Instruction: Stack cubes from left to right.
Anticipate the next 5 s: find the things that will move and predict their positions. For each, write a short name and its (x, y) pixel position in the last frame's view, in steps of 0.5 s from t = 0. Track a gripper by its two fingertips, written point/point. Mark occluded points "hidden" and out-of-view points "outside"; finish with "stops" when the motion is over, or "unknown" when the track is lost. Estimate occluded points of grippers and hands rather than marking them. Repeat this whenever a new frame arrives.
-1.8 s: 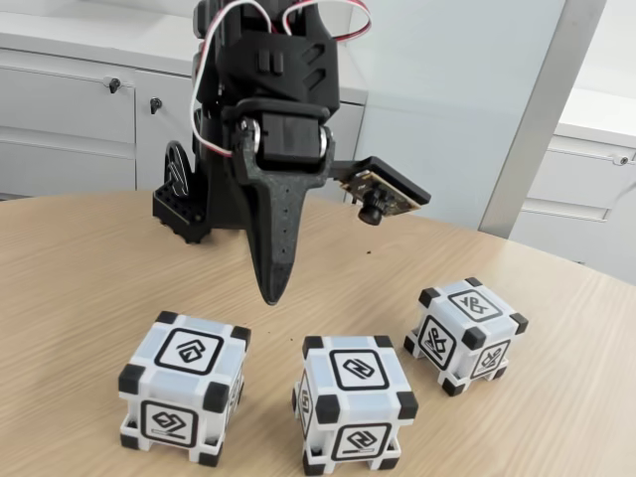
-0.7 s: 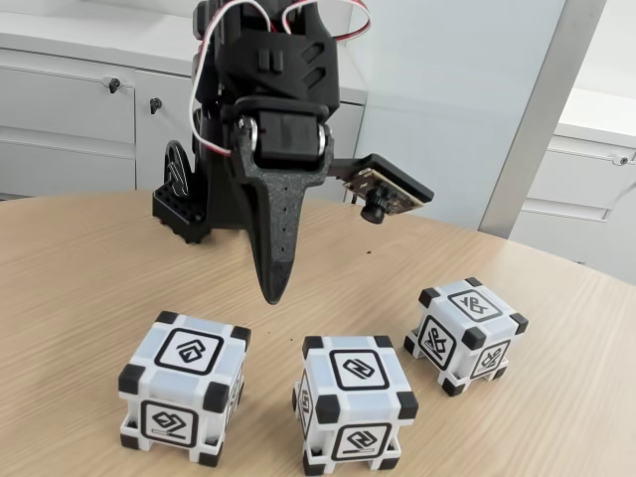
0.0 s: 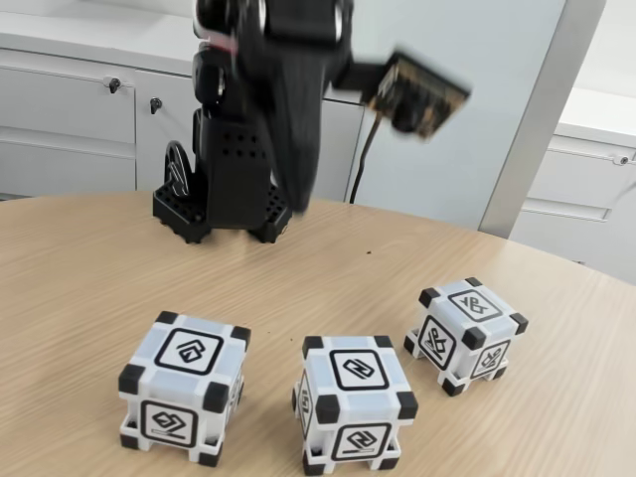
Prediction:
white cube with crossed-loop symbols: (466, 336) (466, 336) (466, 336) (466, 336) (466, 336) (465, 337) (464, 338) (463, 339) (460, 342) (461, 346) (467, 313)
gripper: (285, 218)/(286, 215) (376, 166)/(396, 154) (439, 130)/outside (406, 239)/(552, 230) (365, 310)/(486, 303) (394, 303)/(494, 288) (424, 325)/(519, 301) (396, 351)/(480, 329) (416, 372)/(474, 356) (420, 368)/(480, 360) (486, 315)/(562, 308)

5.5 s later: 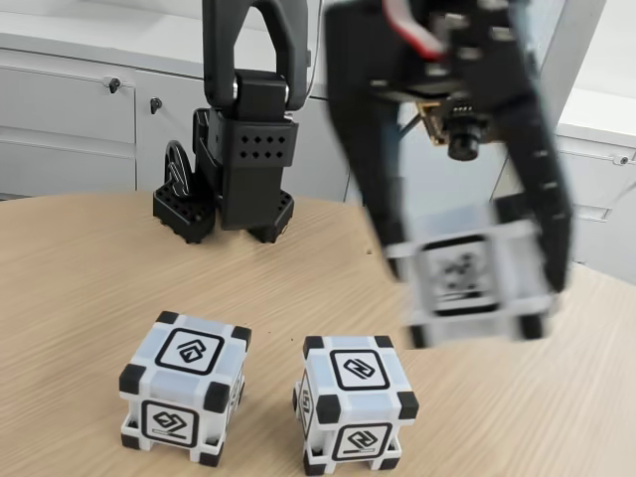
white cube with crossed-loop symbols: (471, 271) (294, 281) (217, 262) (187, 253) (195, 273) (203, 292) (205, 293) (206, 294) (208, 296) stops
gripper: (425, 289)/(543, 298) (215, 299)/(275, 340) (214, 252)/(255, 300) (144, 239)/(150, 290) (156, 272)/(167, 336) (170, 275)/(189, 338) (183, 277)/(208, 340) (180, 277)/(204, 340) (190, 274)/(214, 339) (191, 266)/(230, 382) (207, 178)/(276, 220)

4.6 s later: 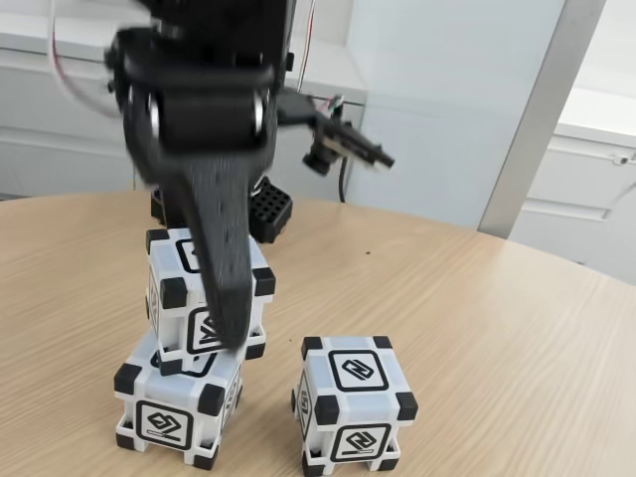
white cube with paperclip symbols: (354, 402) (354, 402) (354, 402) (354, 402) (354, 402) (354, 402) (354, 402) (353, 400) (348, 388) (344, 371) (347, 365)
gripper: (190, 258)/(229, 372) (242, 165)/(345, 189) (339, 171)/(454, 170) (343, 293)/(403, 383) (400, 304)/(472, 390) (398, 305)/(458, 388) (365, 308)/(417, 393) (343, 343)/(390, 445) (321, 362)/(349, 454) (322, 361)/(344, 430) (330, 347)/(351, 407)

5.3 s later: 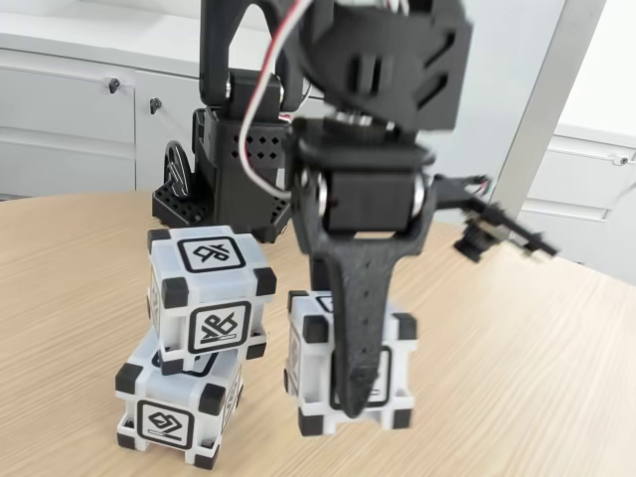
white cube with paperclip symbols: (350, 361) (368, 273) (385, 186) (327, 140) (259, 178) (249, 156) (252, 138) (251, 165) (232, 180) (203, 177) (197, 177)
gripper: (329, 348)/(350, 409) (368, 302)/(398, 354) (368, 183)/(410, 209) (336, 177)/(374, 200) (230, 177)/(244, 203) (229, 209)/(242, 255) (232, 172)/(247, 201) (232, 186)/(245, 223) (220, 185)/(226, 223) (199, 183)/(194, 219) (200, 183)/(187, 219)

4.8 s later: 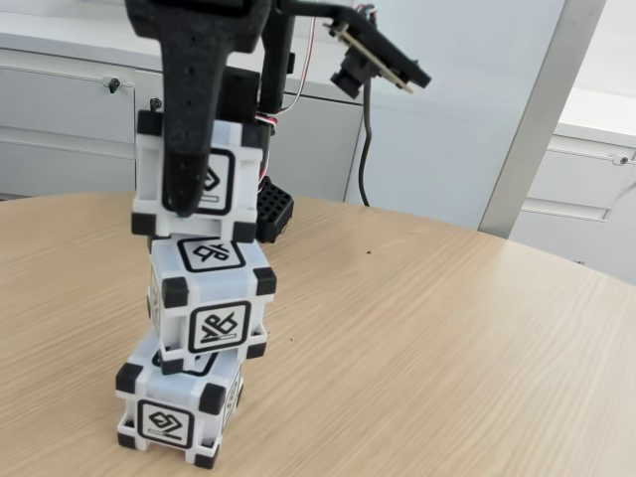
white cube with paperclip symbols: (198, 177) (197, 177) (197, 177) (200, 187) (204, 201) (209, 214) stops
gripper: (200, 183)/(189, 219) (200, 183)/(186, 219) (201, 183)/(185, 219) (212, 193)/(200, 226) (214, 191)/(205, 235) (214, 190)/(204, 237) (229, 141)/(229, 155) (230, 125)/(233, 123) outside (244, 16)/(244, 16) (370, 144)/(370, 144)

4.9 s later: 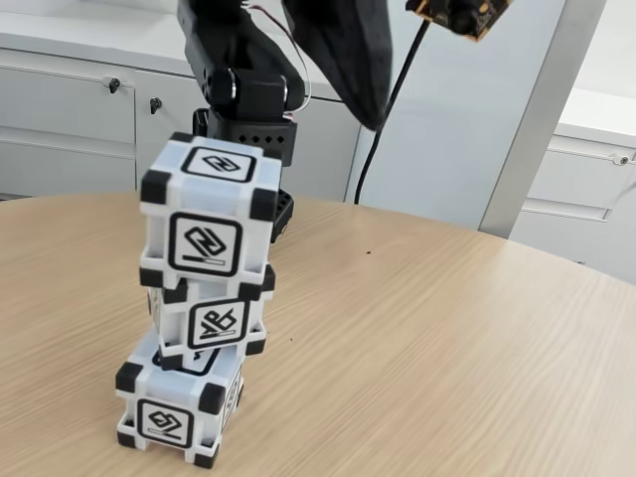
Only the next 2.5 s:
gripper: (367, 124)/(367, 124) (332, 239)/(332, 239) (333, 271)/(333, 271) (291, 284)/(291, 284) (285, 295)/(285, 295) (284, 295)/(284, 295)

